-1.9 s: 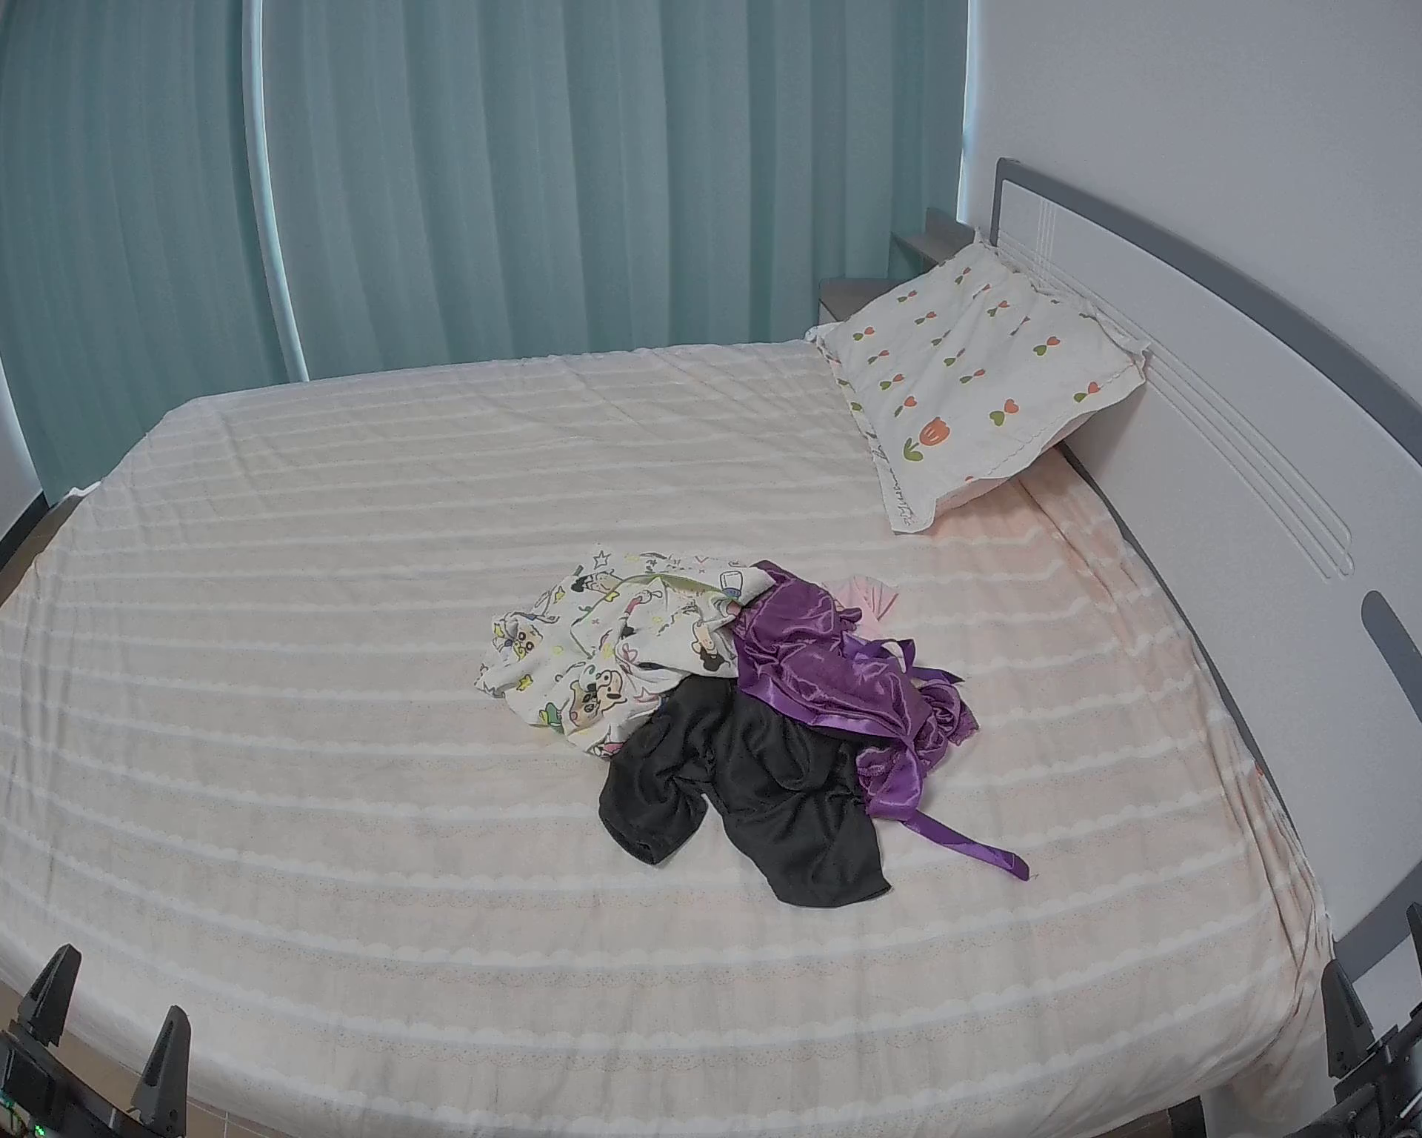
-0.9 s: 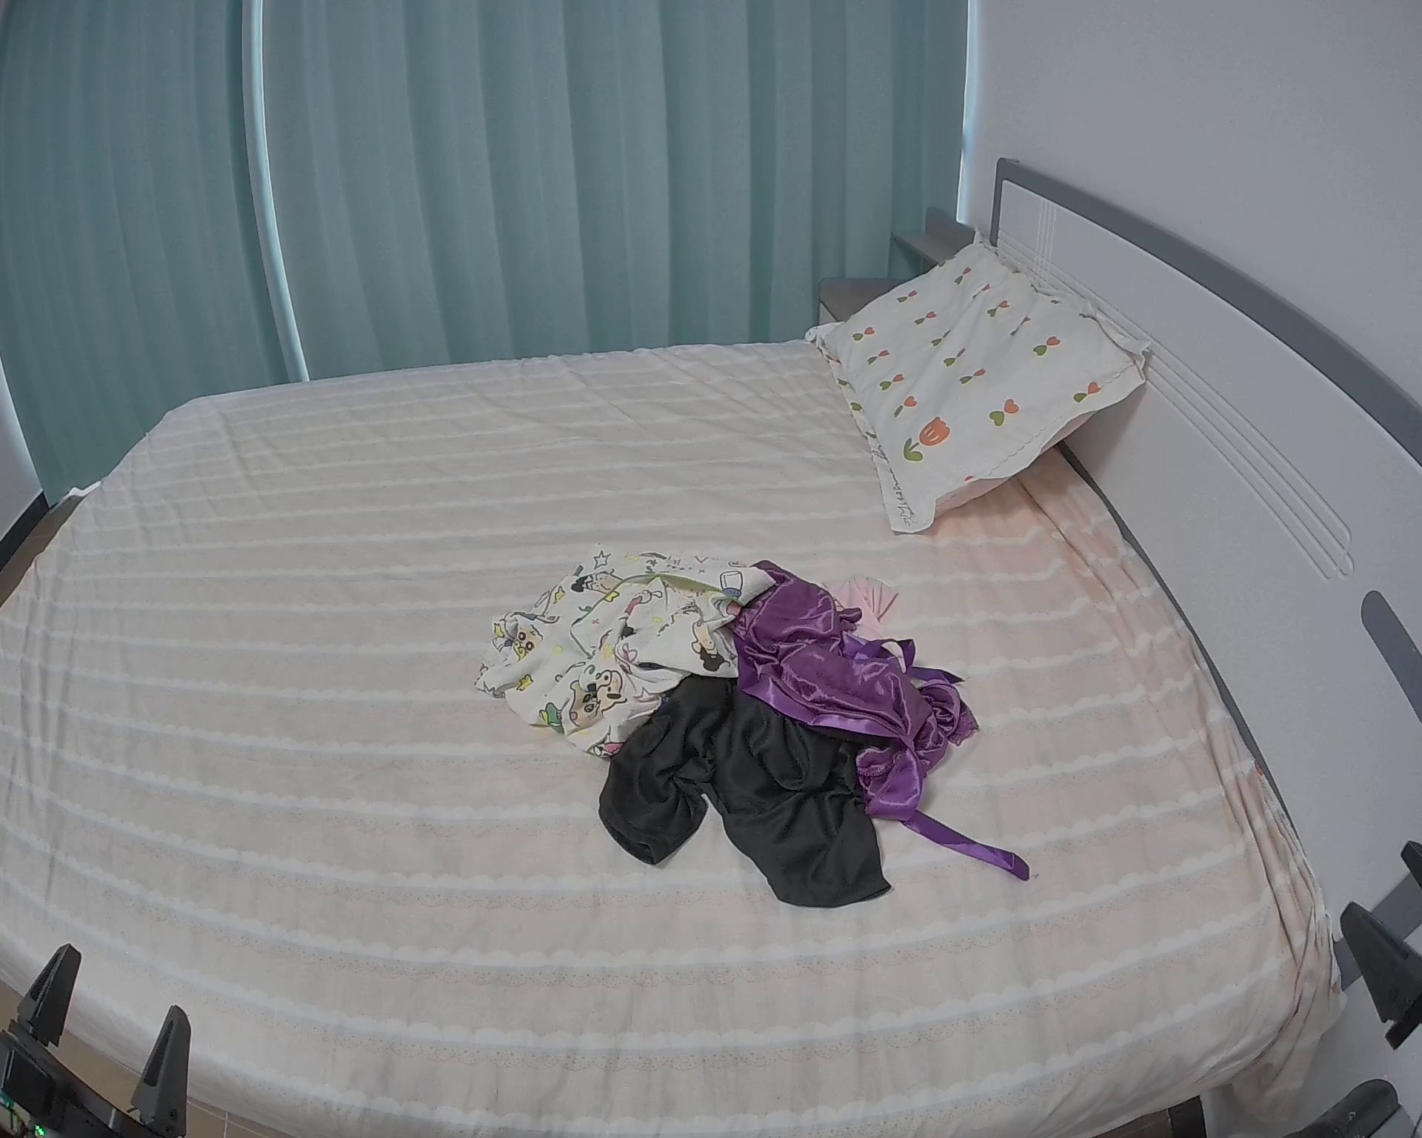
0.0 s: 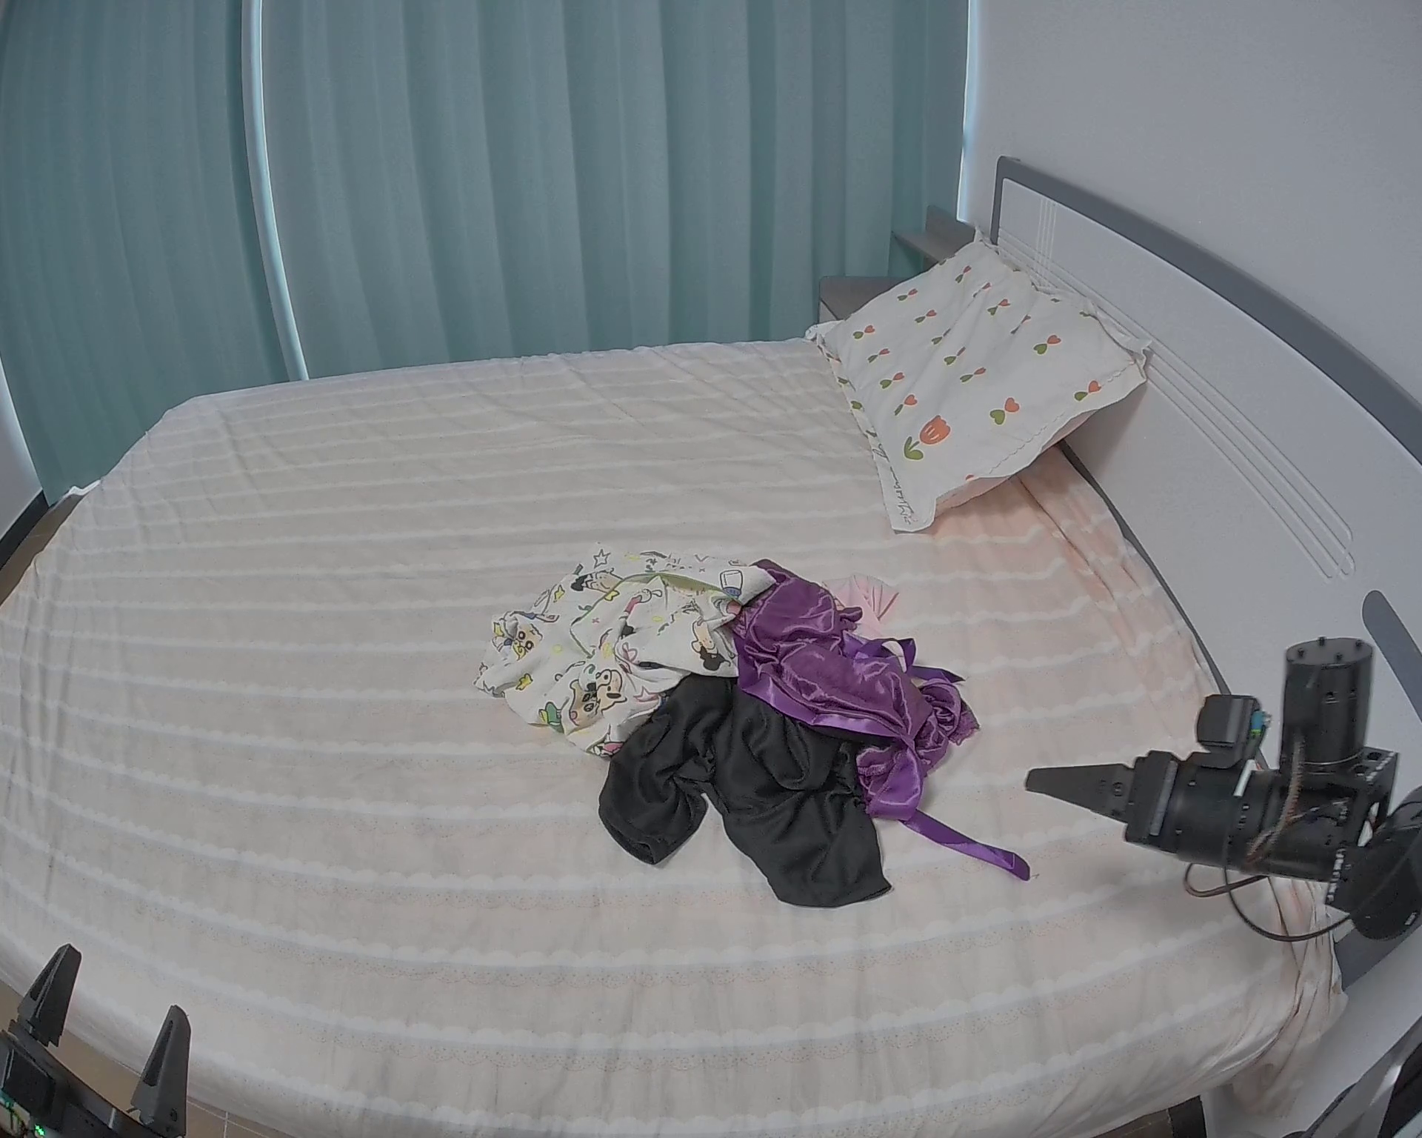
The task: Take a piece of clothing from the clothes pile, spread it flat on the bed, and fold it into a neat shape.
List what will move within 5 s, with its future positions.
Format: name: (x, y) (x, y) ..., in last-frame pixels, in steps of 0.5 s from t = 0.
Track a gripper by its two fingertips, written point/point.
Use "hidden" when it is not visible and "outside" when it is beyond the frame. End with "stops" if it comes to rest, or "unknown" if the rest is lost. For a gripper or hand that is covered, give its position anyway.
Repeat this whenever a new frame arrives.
black T-shirt: (749, 782) (749, 782) (749, 782) (749, 782) (747, 780) (766, 786) (789, 801) stops
robot's left gripper: (74, 950)/(176, 1008) (74, 950)/(176, 1008) (74, 950)/(176, 1008) (74, 950)/(176, 1008) (74, 950)/(176, 1008) (74, 950)/(176, 1008) (72, 947)/(177, 1009) (17, 886)/(112, 957) (137, 865)/(242, 930) (301, 854)/(408, 886) (470, 838)/(580, 831)
robot's right gripper: (1028, 777)/(1092, 804) (890, 816)/(967, 849) (814, 848)/(901, 870) (781, 859)/(865, 872) (824, 854)/(830, 856) (908, 882)/(913, 885) (966, 926)/(971, 929) stops

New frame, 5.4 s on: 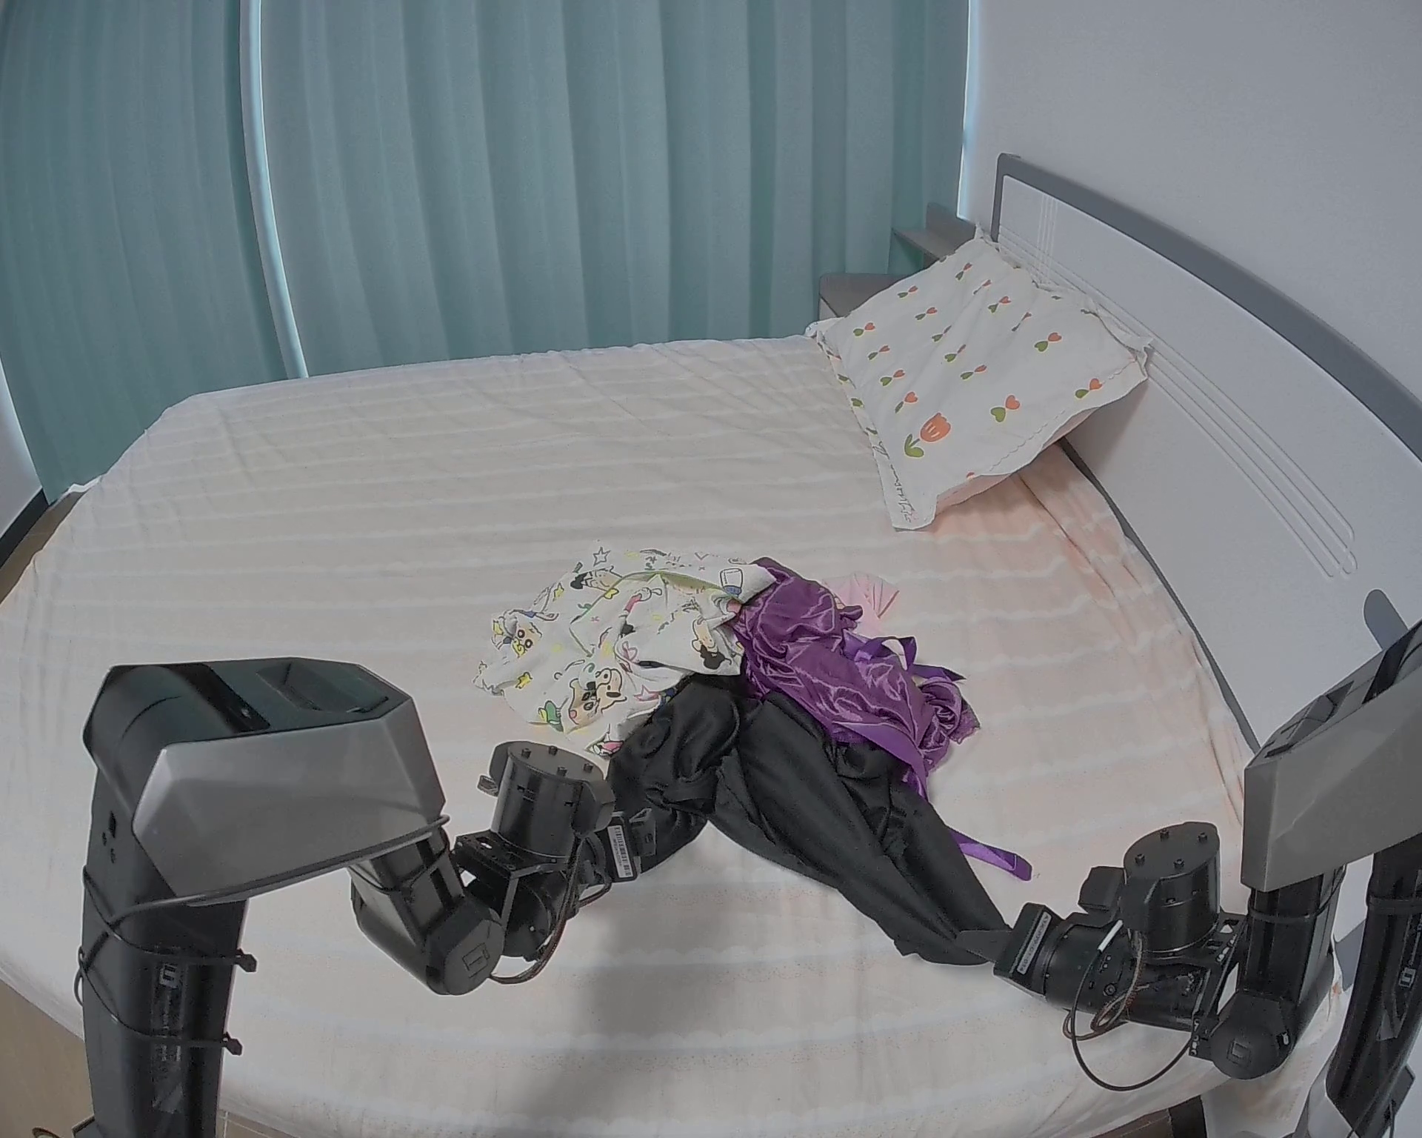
black T-shirt: (791, 805) (791, 805) (792, 805) (776, 793) (756, 773) (763, 777) (760, 796) (757, 815) (759, 824) (770, 811) (782, 802)
robot's left gripper: (539, 828)/(642, 815) (585, 823)/(683, 811) (629, 838)/(645, 837) (587, 827)/(593, 825) (497, 648)/(503, 645) (450, 661)/(456, 658) (474, 762)/(481, 759) (470, 799)/(476, 796) (449, 788)/(455, 785) (428, 760)/(433, 757) (416, 748)/(422, 745)
robot's right gripper: (962, 937)/(967, 939) (961, 936)/(966, 939) (959, 937)/(964, 940) (957, 918)/(962, 921) (1038, 587)/(1040, 593) (1049, 645)/(1051, 649) (1041, 675)/(1043, 679) (1023, 704)/(1025, 708) (1016, 710)/(1018, 714) (1021, 696)/(1024, 700) (1035, 669)/(1037, 674)

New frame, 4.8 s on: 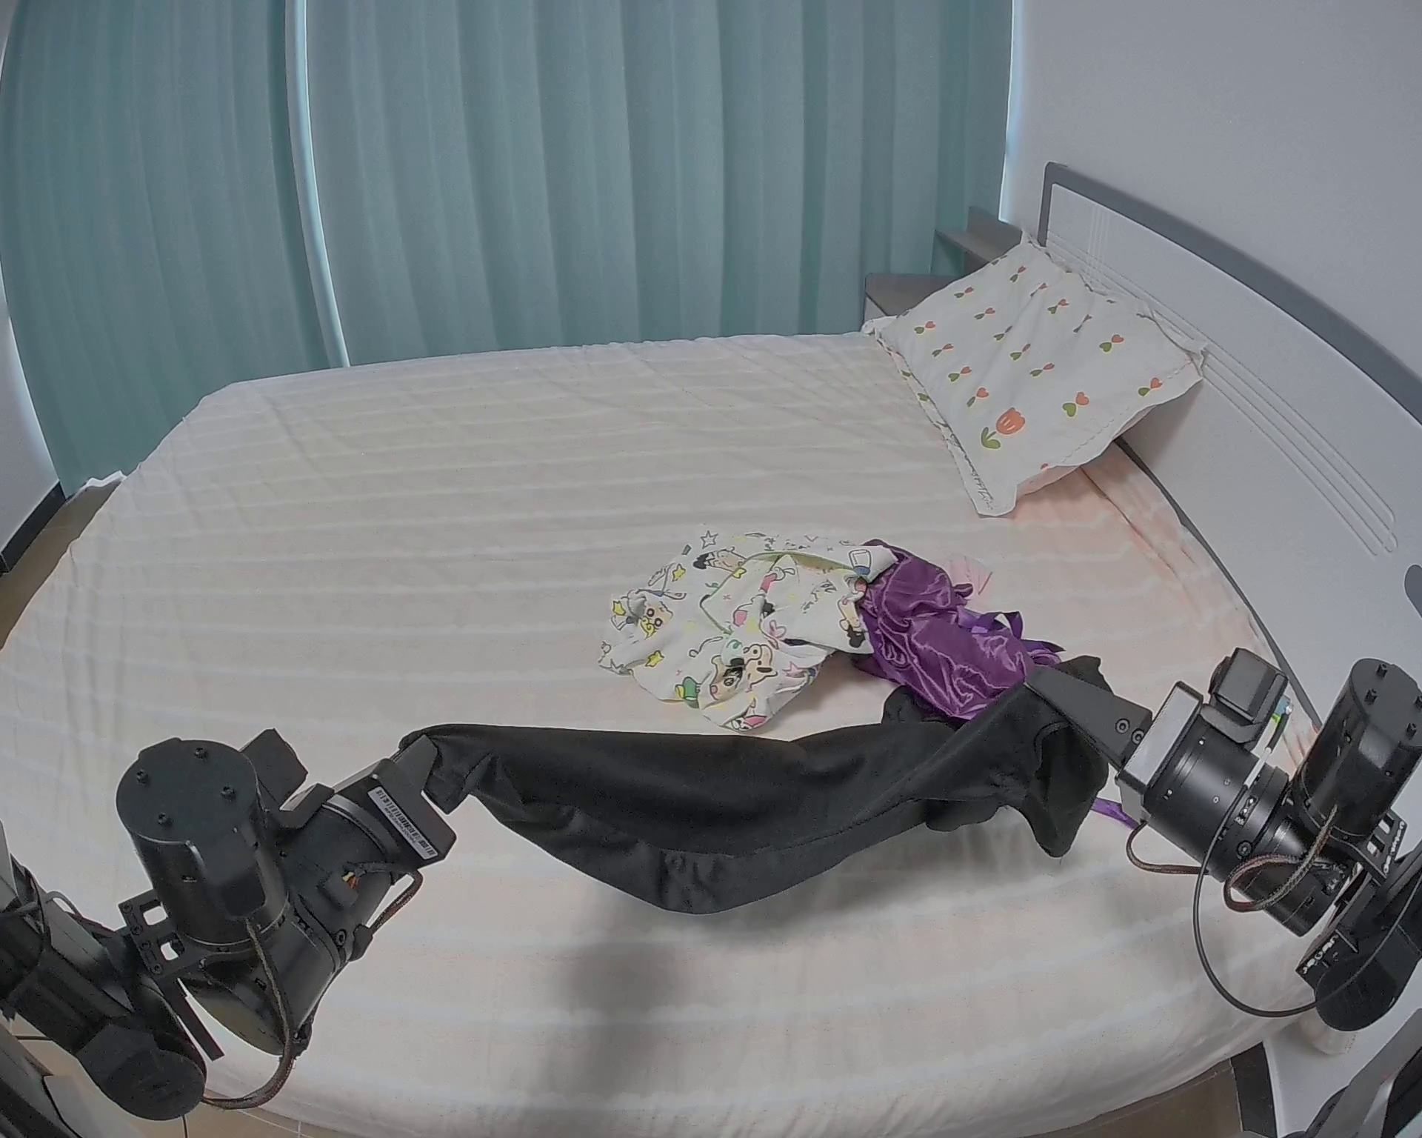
black T-shirt: (778, 798) (789, 809) (809, 822) (825, 828) (834, 838) (846, 845) (831, 823) (809, 794) (867, 712) (870, 669) (791, 687)
robot's left gripper: (419, 750)/(424, 747) (417, 750)/(422, 747) (417, 754)/(422, 751) (417, 754)/(423, 751) (422, 763)/(428, 760) (431, 770)/(437, 767) (439, 775)/(444, 772) (436, 761)/(442, 758) (400, 674)/(405, 670) (375, 533)/(381, 527) (392, 524)/(397, 520)
robot's right gripper: (1036, 674)/(1039, 678) (1031, 671)/(1033, 675) (1029, 669)/(1031, 674) (1030, 670)/(1031, 674) (1020, 683)/(1021, 687) (1017, 689)/(1019, 693) (1022, 684)/(1024, 688) (1078, 634)/(1078, 638) (1222, 357)/(1218, 366) (1234, 62)/(1233, 73) (1073, 300)/(1075, 308)

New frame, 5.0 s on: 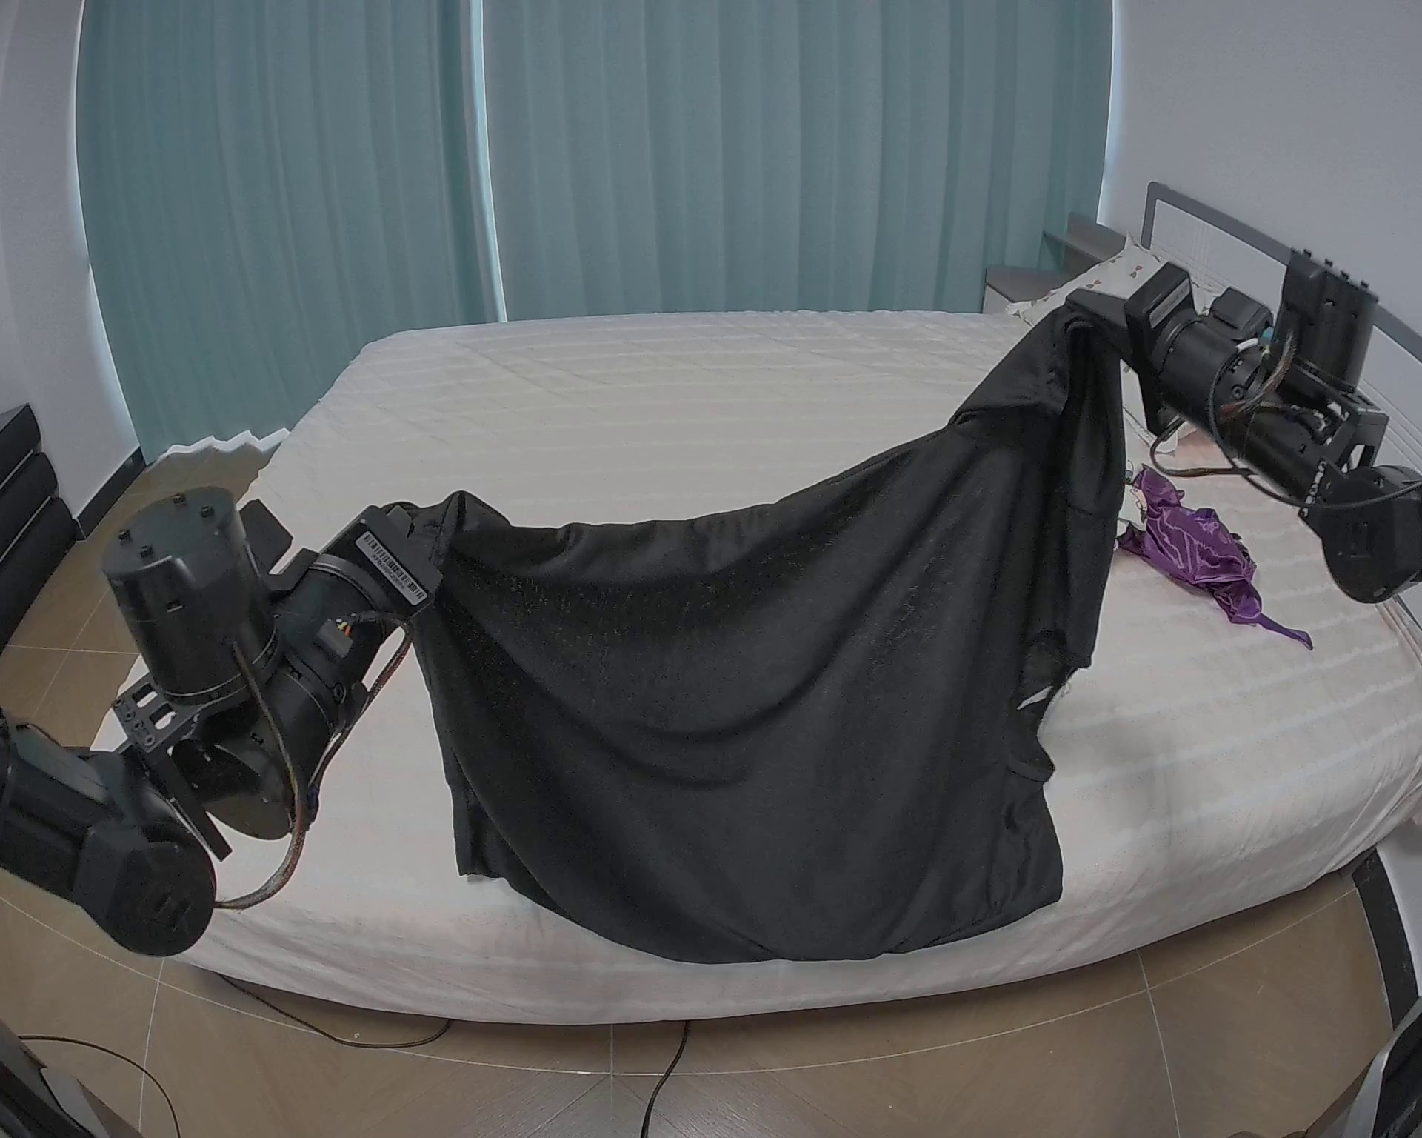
black T-shirt: (791, 687) (795, 747) (788, 802) (780, 858) (774, 893) (771, 896) (771, 896) (771, 896) (771, 881) (771, 853) (768, 848)
robot's left gripper: (392, 524)/(397, 520) (410, 557)/(415, 553) (434, 581)/(439, 578) (450, 646)/(488, 619) (395, 679)/(474, 628) (399, 686)/(476, 636) (397, 818)/(469, 758) (397, 953)/(476, 905) (406, 988)/(489, 945) (423, 974)/(503, 928) (433, 959)/(481, 932)
robot's right gripper: (1073, 300)/(1075, 308) (1027, 364)/(1029, 371) (1007, 398)/(1010, 405) (958, 460)/(987, 512) (971, 536)/(1026, 601) (996, 665)/(1053, 728) (1036, 750)/(1087, 812) (1057, 785)/(1103, 845) (1057, 815)/(1103, 871) stops

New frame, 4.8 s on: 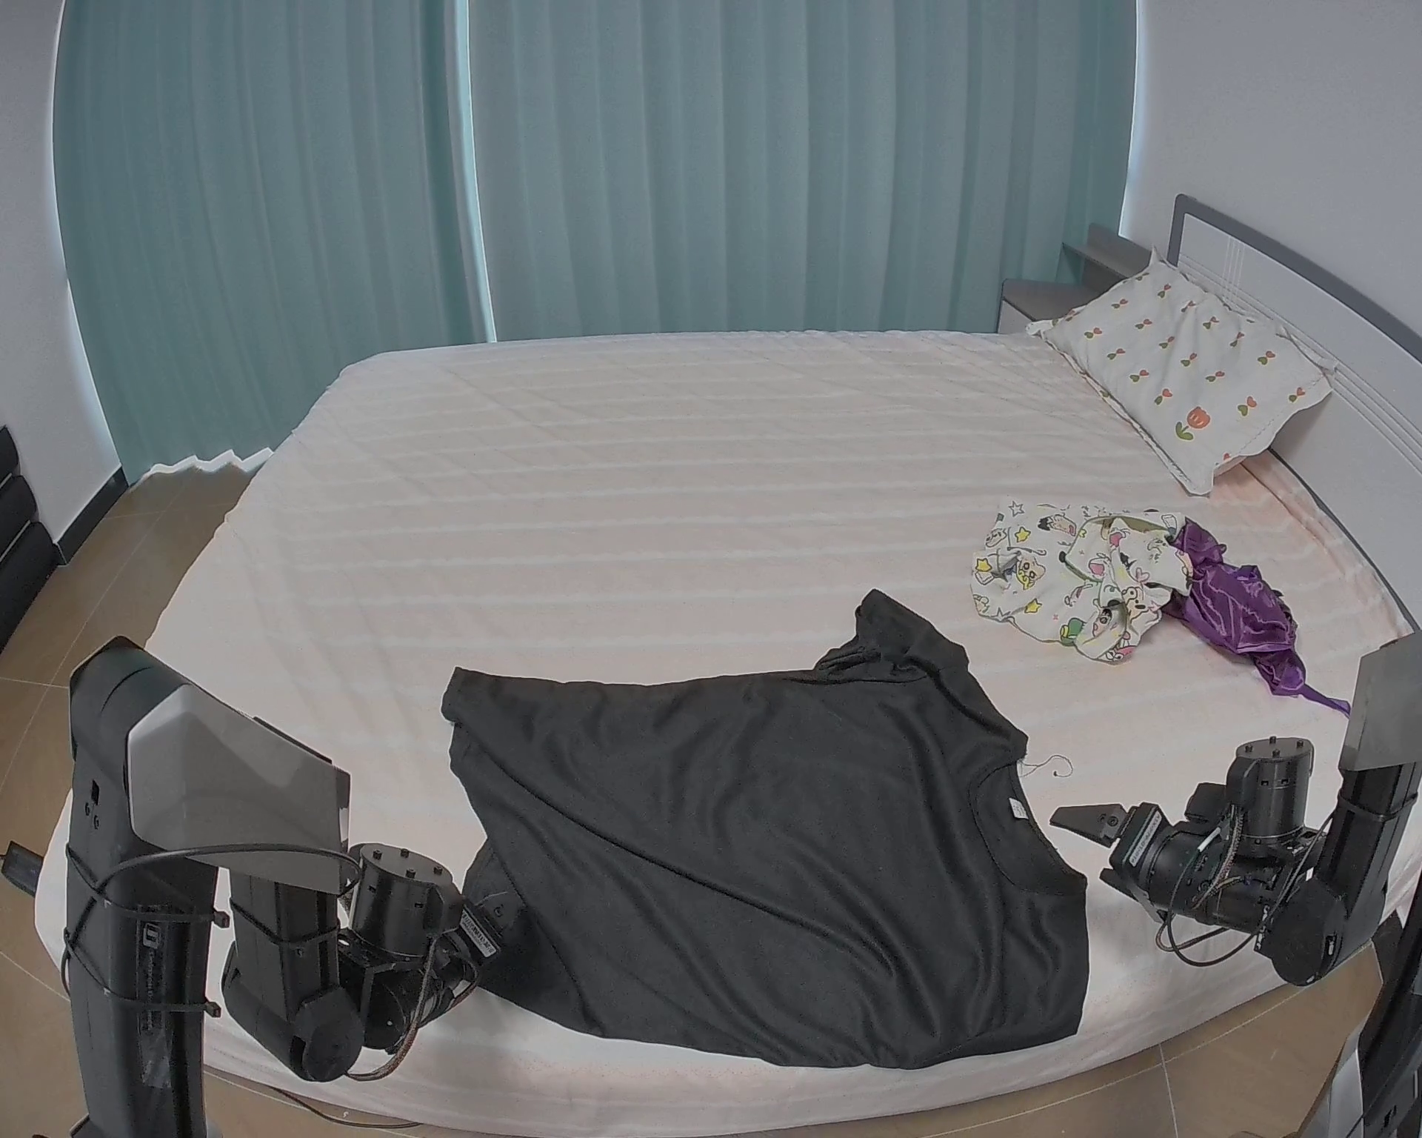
black T-shirt: (771, 847) (764, 849) (753, 856) stops
robot's left gripper: (428, 952)/(506, 901) (422, 987)/(427, 985) (376, 1035)/(382, 1035) (372, 1055)/(388, 1055) (328, 1010)/(432, 996) (384, 953)/(470, 907) (406, 944)/(481, 885) (416, 943)/(488, 883) (413, 939)/(485, 879) (404, 931)/(473, 869) (400, 920)/(469, 858)
robot's right gripper: (1057, 815)/(1104, 871) (1060, 816)/(1107, 873) (1061, 824)/(1109, 878) (1056, 839)/(1107, 889) (1055, 846)/(1107, 894) (1060, 847)/(1113, 894) (1028, 776)/(1081, 821) (996, 790)/(1052, 824) (1044, 798)/(1047, 800) (1057, 781)/(1071, 791) (1038, 761)/(1091, 805)

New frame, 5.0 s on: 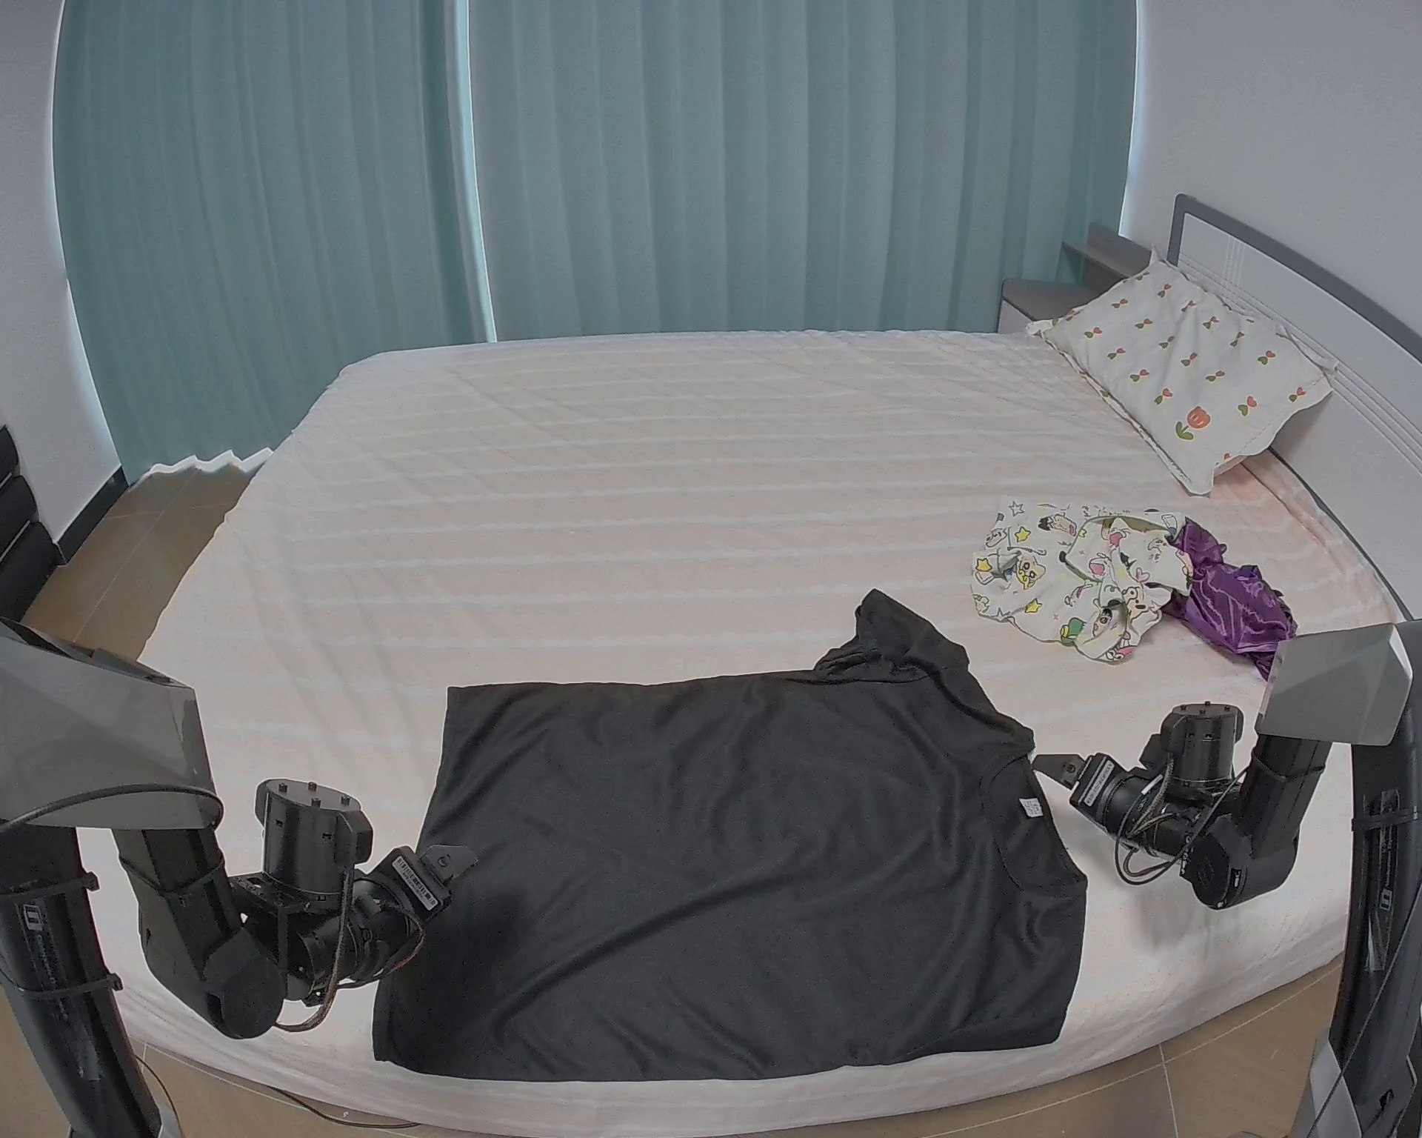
black T-shirt: (749, 862) (747, 848) (744, 828) (742, 816) (742, 816) (742, 814) (747, 791) (751, 767) stops
robot's left gripper: (400, 920)/(469, 858) (400, 949)/(472, 889) (387, 999)/(473, 961) (379, 1007)/(466, 975) (419, 966)/(424, 963) (411, 910)/(415, 907) (396, 845)/(399, 841) (387, 816)/(389, 811) (390, 835)/(393, 831) stops
robot's right gripper: (1038, 761)/(1091, 805) (1022, 785)/(1079, 827) (1015, 796)/(1072, 839) (1014, 799)/(1072, 842) (1014, 830)/(1077, 862) (1012, 864)/(1061, 884) (1036, 779)/(1039, 781) (1022, 727)/(1035, 737) (1023, 746)/(1069, 789) (994, 828)/(1043, 860) (990, 830)/(1045, 853)

